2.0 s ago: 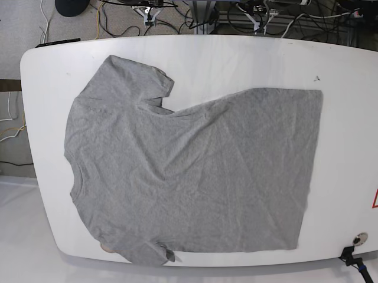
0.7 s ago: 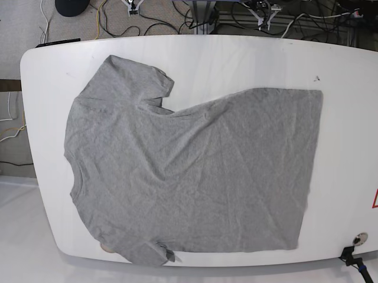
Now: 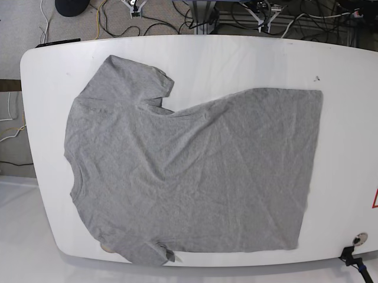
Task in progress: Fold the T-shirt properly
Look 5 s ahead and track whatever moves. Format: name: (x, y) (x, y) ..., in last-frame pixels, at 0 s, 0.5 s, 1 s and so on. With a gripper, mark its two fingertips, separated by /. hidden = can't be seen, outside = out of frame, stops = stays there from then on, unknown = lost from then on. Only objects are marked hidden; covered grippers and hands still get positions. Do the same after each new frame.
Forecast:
robot's left gripper: (256, 12)/(256, 12) (256, 12)/(256, 12) (256, 12)/(256, 12) (255, 14)/(254, 14) (255, 12)/(255, 12) outside (282, 6)/(282, 6) (282, 14)/(282, 14) (279, 34)/(278, 34) (297, 60)/(297, 60) (304, 90)/(303, 90)
robot's right gripper: outside outside outside (137, 0)/(136, 0) (137, 1)/(136, 1) outside outside outside (98, 1)/(97, 1) (92, 20)/(92, 20) (85, 50)/(84, 50)

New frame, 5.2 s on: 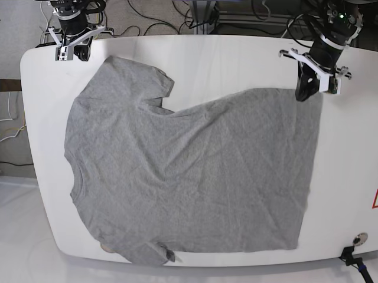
robot's left gripper: (301, 105)/(301, 105) (315, 95)/(314, 96) (310, 101)/(307, 103) (308, 98)/(305, 99) (310, 95)/(306, 97) (312, 95)/(308, 97) (312, 96)/(308, 98) (311, 97)/(307, 99) (310, 103)/(306, 105) (304, 121)/(301, 122) (293, 104)/(289, 106)
robot's right gripper: (83, 65)/(82, 65) (90, 74)/(90, 74) (92, 80)/(92, 80) (77, 68)/(77, 68) (82, 56)/(73, 53) (83, 62)/(76, 58) (80, 76)/(74, 72) (79, 84)/(72, 80) (79, 88)/(72, 85) (77, 90)/(70, 87) (91, 92)/(84, 89)

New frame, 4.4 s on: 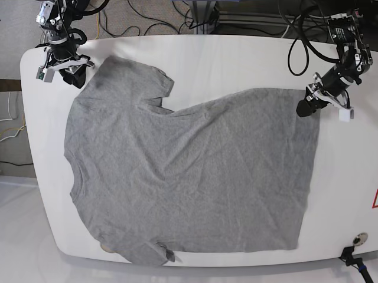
grey T-shirt: (187, 166) (187, 166) (187, 166) (187, 166) (187, 166) (187, 166) (187, 167) (186, 167) (185, 167) (185, 167) (189, 156)
robot's left gripper: (304, 116)/(301, 118) (299, 112)/(295, 114) (298, 112)/(294, 114) (306, 111)/(298, 115) (318, 107)/(307, 112) (331, 108)/(320, 114) (329, 105)/(320, 112) (310, 110)/(301, 116) (295, 112)/(290, 115) (292, 111)/(292, 111) (297, 97)/(297, 97)
robot's right gripper: (77, 89)/(70, 86) (82, 91)/(74, 87) (91, 91)/(84, 87) (101, 89)/(86, 82) (109, 71)/(95, 64) (118, 75)/(103, 69) (132, 76)/(117, 72) (131, 76)/(116, 71) (131, 76)/(116, 71) (124, 75)/(123, 75) (113, 69)/(112, 69)

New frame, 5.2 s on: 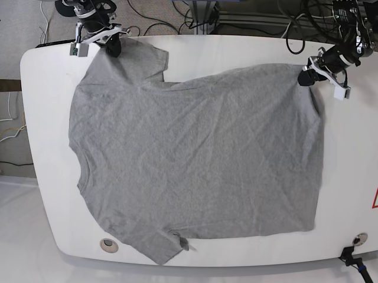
grey T-shirt: (192, 148) (199, 139) (201, 151) (203, 163) (203, 171) (203, 175) stops
robot's left gripper: (301, 86)/(300, 86) (309, 82)/(309, 81) (310, 125)/(309, 125) (307, 144)/(307, 144) (313, 161)/(312, 161) (315, 167)/(314, 167) (318, 168)/(318, 168) (339, 163)/(320, 163) (342, 138)/(321, 135) (342, 137)/(321, 133) (345, 135)/(324, 133)
robot's right gripper: (114, 57)/(113, 57) (122, 57)/(121, 57) (112, 99)/(111, 99) (108, 135)/(107, 135) (109, 154)/(108, 154) (111, 168)/(110, 168) (109, 166)/(108, 166) (109, 153)/(83, 154) (98, 122)/(72, 123) (98, 113)/(75, 113) (84, 117)/(80, 117)

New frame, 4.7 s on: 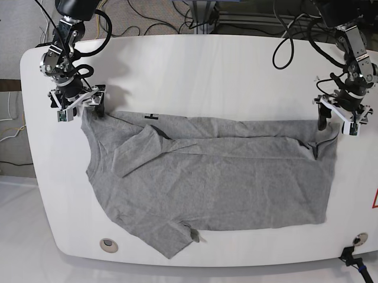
grey T-shirt: (203, 176) (202, 175) (202, 174) (201, 173) (203, 151) (206, 123) (207, 119) stops
robot's left gripper: (341, 135)/(320, 132) (347, 136)/(327, 134) (339, 130)/(321, 130) (331, 128)/(330, 128) (330, 96)/(329, 96) (331, 67)/(330, 66) (336, 71)/(335, 70) (358, 81)/(343, 76) (355, 114)/(339, 111) (347, 129)/(331, 126) (333, 142)/(317, 140)
robot's right gripper: (96, 118)/(73, 117) (82, 117)/(81, 117) (83, 117)/(82, 117) (83, 116)/(82, 116) (87, 83)/(86, 83) (84, 57)/(83, 58) (79, 60)/(78, 60) (84, 64)/(71, 66) (91, 96)/(78, 98) (89, 116)/(76, 117) (89, 140)/(78, 140)

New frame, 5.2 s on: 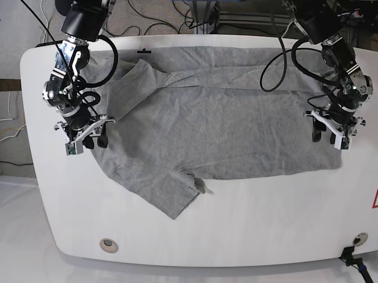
robot's left gripper: (330, 147)/(315, 145) (333, 157)/(320, 157) (319, 158)/(307, 159) (332, 163)/(319, 164) (343, 158)/(332, 161) (340, 160)/(329, 165) (344, 159)/(333, 164) (344, 159)/(333, 164) (333, 162)/(322, 167) (325, 163)/(325, 163) (326, 162)/(325, 163)
robot's right gripper: (99, 151)/(87, 152) (103, 172)/(92, 172) (100, 179)/(90, 178) (112, 172)/(103, 171) (116, 170)/(106, 168) (115, 169)/(106, 168) (115, 169)/(106, 168) (116, 169)/(106, 168) (115, 169)/(106, 167) (113, 168)/(107, 166) (110, 164)/(109, 164)

